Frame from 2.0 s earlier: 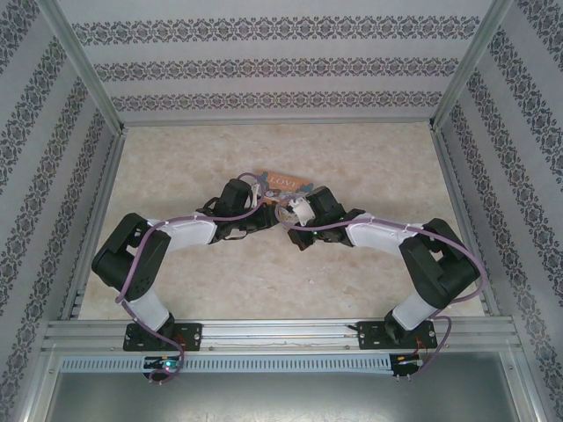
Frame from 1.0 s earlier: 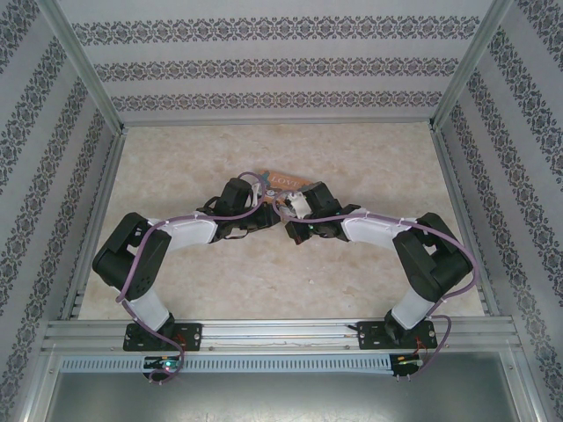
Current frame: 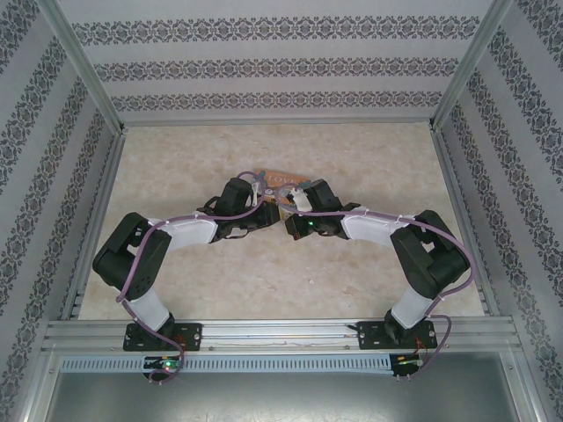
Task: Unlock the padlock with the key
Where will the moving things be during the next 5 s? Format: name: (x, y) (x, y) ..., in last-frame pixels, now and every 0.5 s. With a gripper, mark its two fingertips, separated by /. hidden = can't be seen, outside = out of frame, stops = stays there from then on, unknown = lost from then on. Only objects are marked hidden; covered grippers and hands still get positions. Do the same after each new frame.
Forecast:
orange LOVE tin box: (282, 193) (281, 192) (281, 191) (280, 189) (277, 187) (275, 185) stops
robot's left gripper: (277, 218)/(280, 217) (276, 215)/(279, 214) (276, 214)/(279, 213) (275, 213)/(278, 212) (273, 212)/(276, 210) (272, 207)/(276, 206) (273, 207)/(276, 205) (273, 207)/(276, 206) (273, 207)/(276, 206) (273, 203)/(276, 201) (273, 202)/(276, 201)
robot's right gripper: (287, 226)/(287, 226) (285, 224)/(285, 224) (284, 223)/(284, 223) (283, 222)/(283, 222) (280, 220)/(280, 220) (279, 215)/(279, 215) (279, 214)/(279, 214) (281, 213)/(281, 213) (279, 213)/(279, 213) (278, 208)/(278, 208) (276, 207)/(276, 207)

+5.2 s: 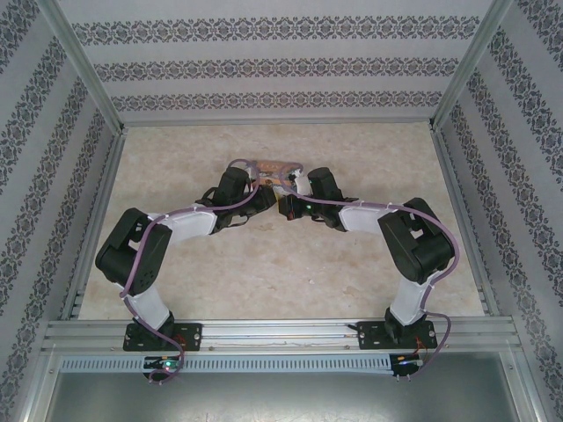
robot's left gripper: (273, 201)/(276, 199) (275, 211)/(278, 209) (272, 217)/(280, 213) (256, 221)/(266, 216) (250, 222)/(257, 214) (258, 221)/(261, 213) (262, 220)/(264, 213) (264, 218)/(266, 211) (267, 212)/(268, 206) stops
robot's right gripper: (276, 205)/(276, 205) (278, 215)/(278, 215) (278, 220)/(278, 220) (275, 219)/(275, 219) (273, 219)/(273, 219) (272, 219)/(272, 219) (272, 219)/(272, 219) (272, 219)/(272, 219) (270, 219)/(270, 219) (270, 219)/(271, 219) (282, 210)/(287, 211)

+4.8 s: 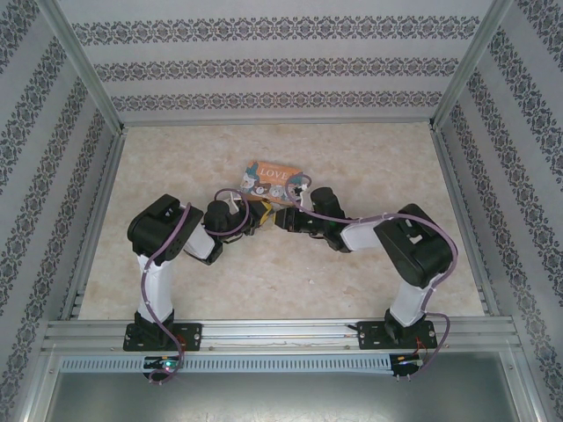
orange LOVE tin box: (271, 186) (271, 186) (271, 187) (273, 187) (275, 187) (277, 188) (281, 192) (282, 193) stops
robot's left gripper: (269, 208)/(269, 207) (268, 208)/(268, 207) (268, 211)/(269, 210) (270, 209)/(271, 207) (272, 208)/(272, 206) (273, 210)/(274, 209) (277, 211)/(278, 209) stops
robot's right gripper: (273, 217)/(277, 218) (290, 205)/(298, 204) (304, 211)/(321, 201) (314, 216)/(340, 196) (323, 220)/(347, 199) (322, 237)/(339, 212) (319, 243)/(332, 219) (312, 250)/(322, 224) (309, 256)/(316, 230) (294, 245)/(302, 221) (284, 232)/(291, 214)

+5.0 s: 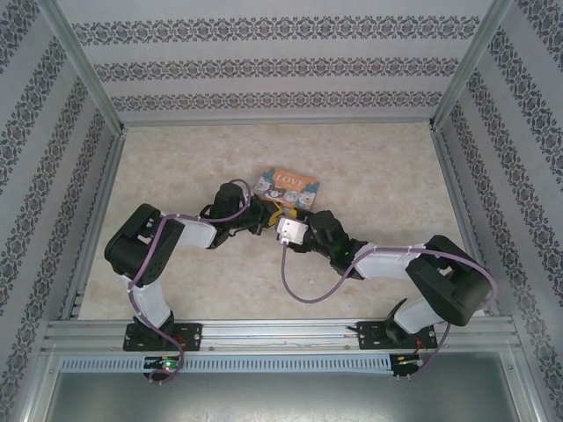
orange LOVE tin box: (287, 193) (286, 193) (286, 193) (285, 191) (285, 191) (285, 190) (286, 190) (287, 191) (287, 191) (289, 189) (300, 190)
small blue padlock: hidden hidden hidden hidden hidden hidden hidden hidden hidden (289, 212) (304, 215)
small silver key: hidden hidden hidden hidden hidden hidden (287, 220) (286, 220) (286, 220) (292, 218) (309, 222)
robot's left gripper: (281, 213)/(281, 211) (281, 213)/(281, 211) (281, 213)/(281, 211) (281, 213)/(281, 212) (280, 212)/(280, 211) (280, 211)/(280, 209) (280, 211)/(280, 210) (282, 214)/(282, 213) (281, 215)/(282, 213) (280, 221)/(283, 214) (263, 203)/(273, 197)
robot's right gripper: (284, 231)/(290, 214) (281, 226)/(285, 215) (282, 223)/(284, 217) (282, 221)/(283, 218) (282, 219)/(282, 219) (282, 217)/(282, 217) (283, 217)/(283, 217) (285, 220)/(285, 220) (286, 221)/(286, 221) (292, 220)/(292, 220) (309, 223)/(309, 223)

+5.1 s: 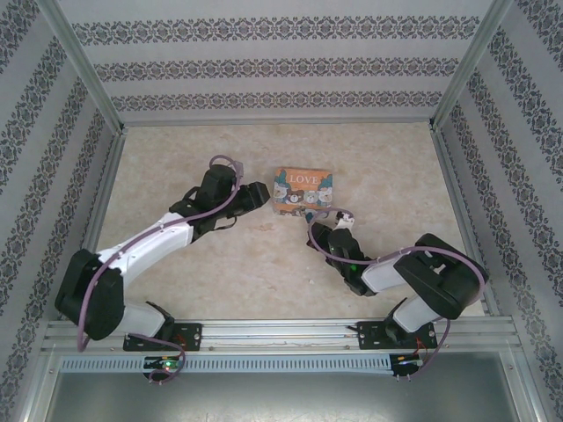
orange LOVE tin box: (303, 191) (304, 190) (303, 188) (303, 187) (303, 187) (303, 187) (301, 188) (290, 191) stops
small silver key: (312, 223) (312, 224) (300, 226) stops
robot's left gripper: (256, 198)/(268, 193) (225, 187)/(244, 183) (218, 189)/(240, 186) (213, 188)/(237, 182) (242, 181)/(260, 174) (263, 185)/(277, 178) (268, 194)/(280, 188) (261, 211)/(273, 205) (256, 207)/(269, 201) (260, 183)/(267, 180) (274, 193)/(279, 192)
robot's right gripper: (313, 224)/(313, 224) (314, 225)/(314, 225) (307, 224)/(310, 228) (314, 204)/(325, 217) (307, 204)/(320, 216) (306, 198)/(319, 212) (305, 196)/(319, 208) (299, 189)/(315, 197) (310, 189)/(327, 195) (308, 205)/(316, 209) (302, 210)/(308, 213)

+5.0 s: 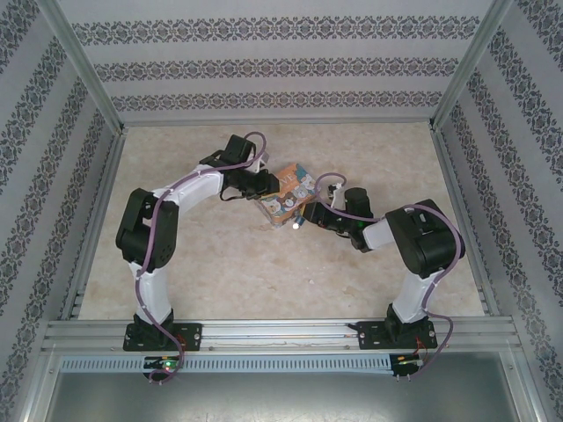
small blue padlock: (300, 219) (300, 219) (298, 217) (296, 215) (296, 214) (303, 209) (313, 208) (325, 208) (327, 231) (326, 258) (324, 266)
small silver key: (296, 226) (296, 226) (294, 224) (292, 222) (292, 221) (296, 215) (306, 213) (319, 214) (323, 238) (325, 267) (323, 276)
robot's left gripper: (274, 193)/(279, 192) (274, 196)/(279, 195) (274, 196)/(278, 195) (273, 196)/(278, 194) (273, 196)/(278, 195) (273, 198)/(277, 196) (267, 196)/(275, 193) (238, 176)/(250, 173) (192, 180)/(213, 176) (175, 186)/(201, 181) (169, 188)/(198, 183)
robot's right gripper: (302, 210)/(308, 213) (301, 213)/(304, 214) (299, 211)/(302, 212) (297, 209)/(298, 209) (301, 209)/(301, 209) (303, 204)/(303, 204) (323, 198)/(323, 198) (329, 199)/(329, 199) (329, 235)/(329, 235) (327, 252)/(327, 252) (322, 261)/(322, 261)

